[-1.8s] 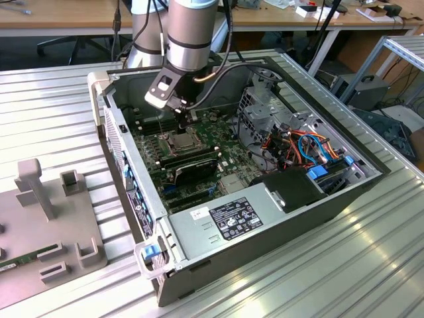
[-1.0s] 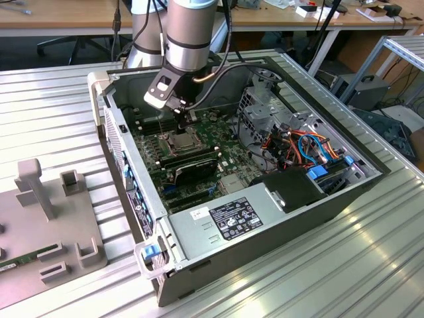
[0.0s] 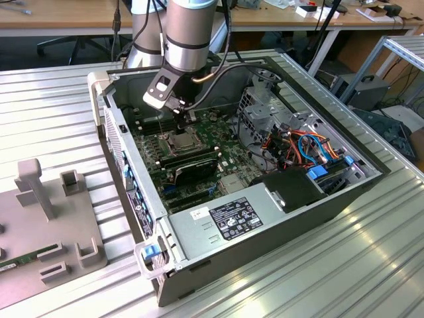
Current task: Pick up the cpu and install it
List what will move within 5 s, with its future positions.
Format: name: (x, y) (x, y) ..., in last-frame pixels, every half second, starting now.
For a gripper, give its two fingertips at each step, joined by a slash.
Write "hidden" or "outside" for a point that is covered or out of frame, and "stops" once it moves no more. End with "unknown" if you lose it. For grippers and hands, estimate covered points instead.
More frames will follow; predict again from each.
gripper: (180, 132)/(180, 132) (178, 133)/(178, 133) (176, 135)/(176, 135) (175, 137)/(175, 137) (174, 137)/(174, 137) (173, 138)/(173, 138) (173, 138)/(173, 138) stops

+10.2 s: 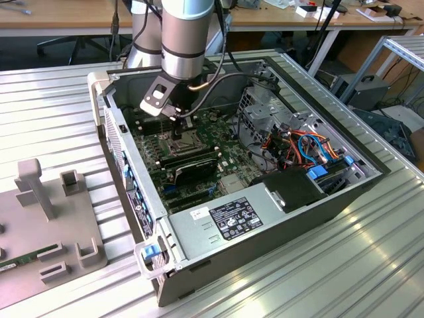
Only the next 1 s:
gripper: (174, 139)/(174, 139) (182, 137)/(182, 137) (185, 135)/(185, 135)

